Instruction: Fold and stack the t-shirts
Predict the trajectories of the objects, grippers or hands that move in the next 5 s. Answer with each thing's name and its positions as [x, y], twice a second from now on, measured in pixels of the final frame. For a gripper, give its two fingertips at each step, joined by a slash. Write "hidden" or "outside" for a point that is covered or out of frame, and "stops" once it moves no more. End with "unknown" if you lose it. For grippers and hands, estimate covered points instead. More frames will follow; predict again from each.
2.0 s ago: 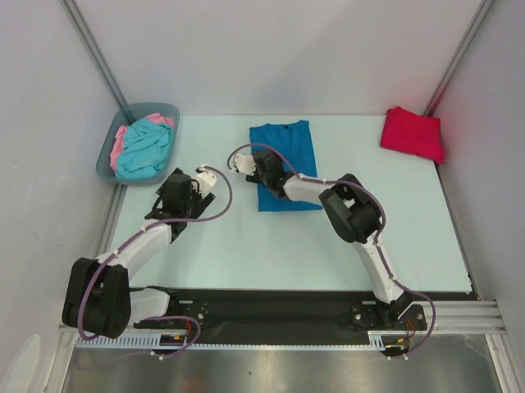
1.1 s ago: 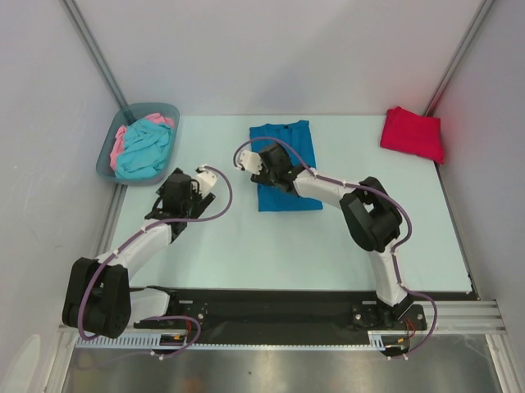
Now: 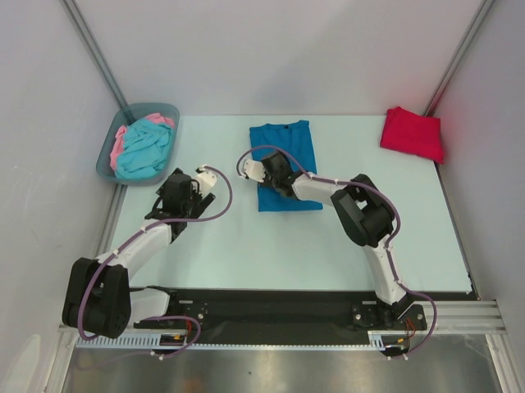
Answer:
blue t-shirt: [285, 166] [285, 166] [285, 166] [285, 166] [284, 166] [284, 166] [284, 167] [284, 170] [284, 173] [284, 185] [284, 210]
robot's right gripper: [280, 177]/[281, 175] [278, 169]/[278, 169] [266, 159]/[266, 159] [264, 157]/[264, 157] [263, 164]/[266, 148] [280, 164]/[286, 145] [298, 227]/[300, 208] [289, 219]/[290, 202] [287, 207]/[287, 206] [283, 213]/[283, 213] [293, 240]/[293, 240]

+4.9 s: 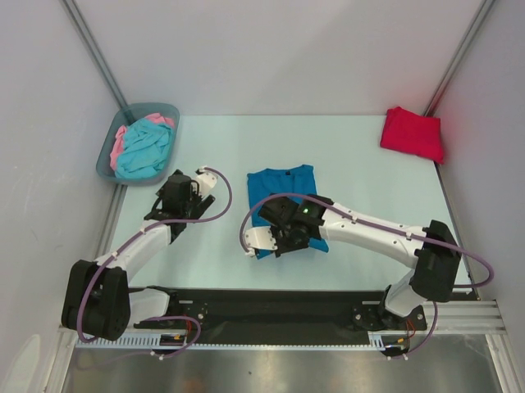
blue t-shirt: [285, 211] [283, 204] [283, 197] [283, 192] stops
robot's right gripper: [293, 243]/[293, 243] [285, 205]/[285, 205] [282, 178]/[282, 178] [277, 166]/[277, 166] [282, 163]/[282, 163] [283, 163]/[283, 159] [283, 161]/[284, 147] [291, 176]/[291, 176] [291, 180]/[291, 180] [298, 165]/[298, 165] [308, 173]/[308, 173]

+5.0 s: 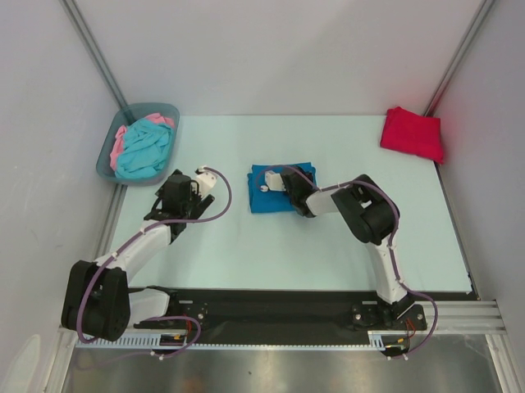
robot's left gripper: [169, 189]/[192, 205] [160, 180]/[184, 194] [154, 176]/[181, 188] [155, 176]/[181, 188] [151, 176]/[178, 188] stops
robot's right gripper: [308, 173]/[308, 173] [306, 165]/[306, 165] [305, 198]/[305, 198] [302, 194]/[302, 194] [281, 199]/[281, 199] [279, 199]/[279, 199] [267, 192]/[267, 192] [268, 201]/[268, 197] [285, 192]/[286, 173] [306, 234]/[303, 215] [297, 233]/[294, 214]

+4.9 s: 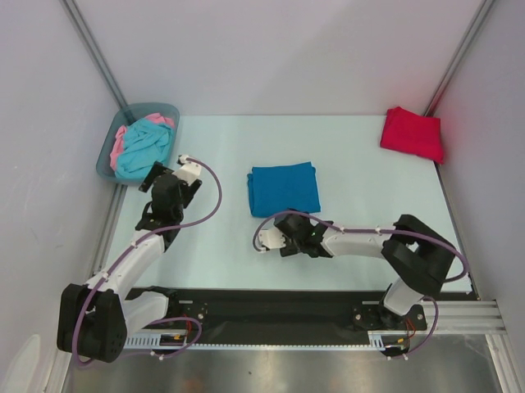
blue t-shirt: [284, 190] [284, 190] [284, 183] [290, 181] [306, 170] [342, 125] [376, 96] [438, 72] [436, 87] [426, 103] [420, 111]
robot's right gripper: [301, 237]/[298, 218] [285, 218]/[284, 202] [286, 202]/[286, 202] [290, 200]/[290, 200] [308, 156]/[308, 156] [343, 108]/[343, 107] [379, 73]/[379, 73] [440, 46]/[440, 46] [443, 64]/[444, 63] [433, 82]/[433, 82] [427, 101]/[427, 101]

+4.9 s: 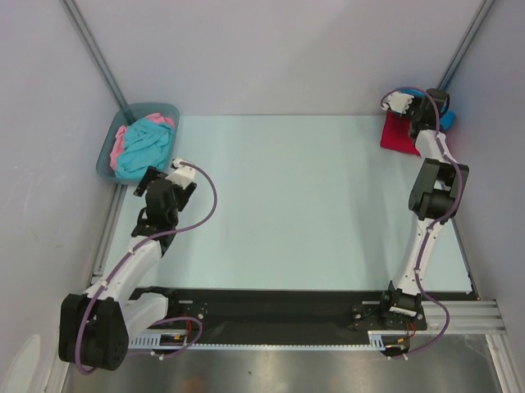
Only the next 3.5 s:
blue t-shirt: [422, 110] [412, 119] [412, 112] [410, 125] [411, 131] stops
robot's left gripper: [145, 180]/[173, 189] [145, 179]/[173, 189] [145, 179]/[173, 189] [145, 180]/[173, 190] [143, 180]/[172, 190] [143, 180]/[171, 190] [144, 181]/[172, 191] [157, 183]/[186, 195]
robot's right gripper: [427, 101]/[427, 101] [428, 100]/[428, 100] [430, 92]/[430, 92] [422, 109]/[422, 108] [408, 161]/[415, 147] [423, 166]/[439, 146] [399, 133]/[402, 131] [362, 156]/[362, 156]

